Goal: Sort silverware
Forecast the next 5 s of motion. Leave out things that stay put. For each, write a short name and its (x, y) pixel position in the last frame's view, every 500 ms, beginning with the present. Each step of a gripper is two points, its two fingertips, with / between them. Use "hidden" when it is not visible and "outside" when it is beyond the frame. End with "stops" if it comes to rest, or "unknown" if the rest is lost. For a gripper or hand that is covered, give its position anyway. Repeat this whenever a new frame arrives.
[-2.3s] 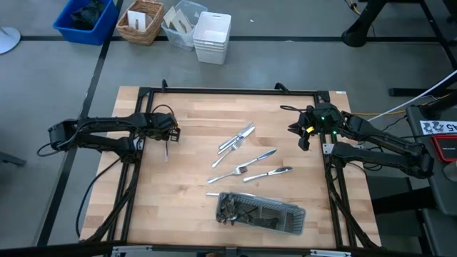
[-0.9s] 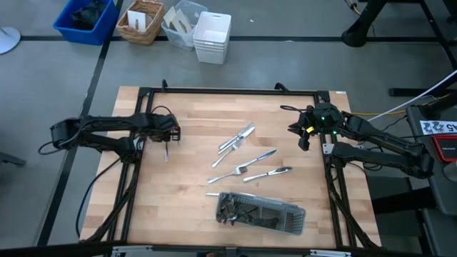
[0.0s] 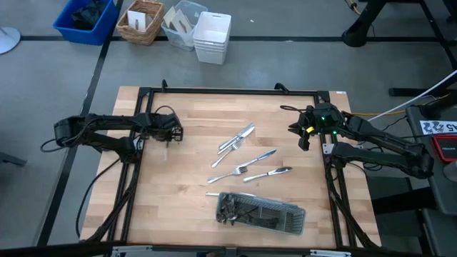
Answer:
silver spoon: (168, 138) (196, 124) (210, 146) (213, 177) (218, 197) (227, 206) (231, 207) (234, 208) stops
robot's left gripper: (169, 137)/(169, 137) (196, 123)/(197, 123) (214, 144)/(214, 144) (211, 178)/(211, 178) (220, 203)/(220, 203) (231, 208)/(230, 209) (232, 206)/(231, 208) (233, 203)/(229, 211) (227, 195)/(223, 203) (208, 139)/(211, 143) (184, 123)/(189, 124)

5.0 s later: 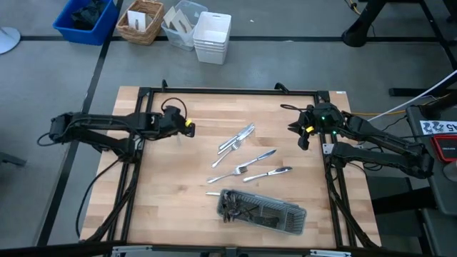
robot's left gripper: (184, 123)/(189, 124) (190, 119)/(194, 122) (202, 125)/(204, 129) (202, 128)/(205, 133) stops
robot's right gripper: (288, 129)/(289, 126) (283, 124)/(284, 121) (273, 136)/(273, 134) (264, 148)/(264, 145) (266, 161)/(265, 156) (272, 174)/(269, 168) (268, 176)/(266, 169) (268, 176)/(267, 170) (267, 174)/(267, 172) stops

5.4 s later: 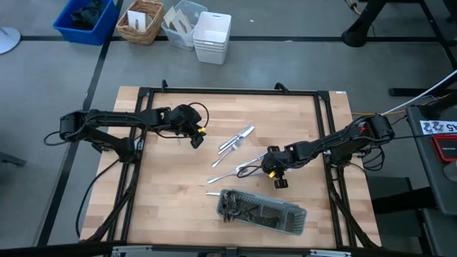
silver table knife: (267, 173) (268, 174) (268, 174) (268, 173) (267, 173) (267, 172) (264, 170) (263, 169) (262, 162) (259, 148) (256, 136)
robot's left gripper: (203, 129)/(205, 134) (203, 129)/(205, 134) (203, 129)/(205, 134) (203, 129)/(205, 134) (203, 129)/(205, 134) (203, 129)/(205, 134) (203, 129)/(205, 134) (203, 129)/(205, 134) (203, 129)/(206, 134) (219, 122)/(221, 126) (221, 119)/(223, 123)
robot's right gripper: (268, 174)/(267, 172) (268, 175)/(267, 173) (267, 177)/(266, 171) (266, 176)/(265, 169) (266, 174)/(266, 172) (266, 174)/(266, 172) (267, 169)/(267, 167) (268, 169)/(268, 167) (270, 165)/(270, 163) (265, 146)/(264, 144) (255, 137)/(254, 136)

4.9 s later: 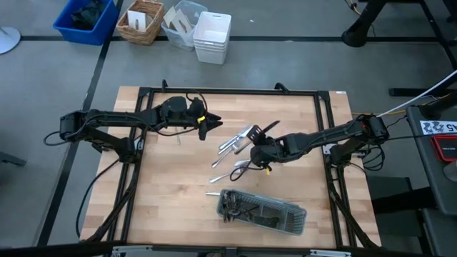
silver table knife: (257, 137) (249, 133) (244, 133) (243, 134) (243, 135) (243, 135) (243, 134) (243, 133) (244, 133) (246, 132) (245, 126)
robot's left gripper: (221, 119)/(223, 123) (227, 116)/(228, 120) (235, 124)/(235, 128) (229, 140)/(230, 143) (230, 146)/(230, 150) (230, 145)/(230, 149) (231, 145)/(231, 150) (230, 147)/(230, 147) (230, 148)/(230, 149) (231, 144)/(231, 145) (230, 135)/(230, 136)
robot's right gripper: (255, 139)/(254, 137) (245, 134)/(244, 133) (239, 139)/(238, 138) (241, 138)/(239, 137) (241, 138)/(239, 137) (240, 138)/(239, 137) (239, 137)/(237, 135) (239, 136)/(238, 135) (238, 139)/(236, 137) (238, 134)/(237, 129) (242, 129)/(242, 123)

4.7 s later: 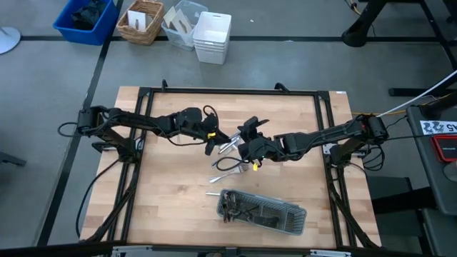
silver table knife: (246, 130) (243, 124) (245, 123) (242, 135) (242, 140) (243, 141) (243, 141) (243, 141) (244, 141) (249, 144) (263, 161)
robot's left gripper: (231, 139)/(231, 140) (229, 135)/(229, 135) (230, 133)/(230, 134) (231, 141)/(231, 141) (233, 144)/(233, 145) (233, 144)/(233, 144) (233, 144)/(233, 144) (233, 144)/(233, 144) (233, 144)/(233, 145) (231, 143)/(230, 150) (229, 145)/(228, 151)
robot's right gripper: (239, 133)/(238, 127) (245, 127)/(245, 121) (263, 122)/(266, 115) (267, 132)/(269, 125) (267, 140)/(268, 132) (261, 142)/(262, 135) (258, 143)/(259, 135) (254, 144)/(255, 138) (254, 141)/(254, 140) (259, 140)/(259, 140) (280, 148)/(280, 148)

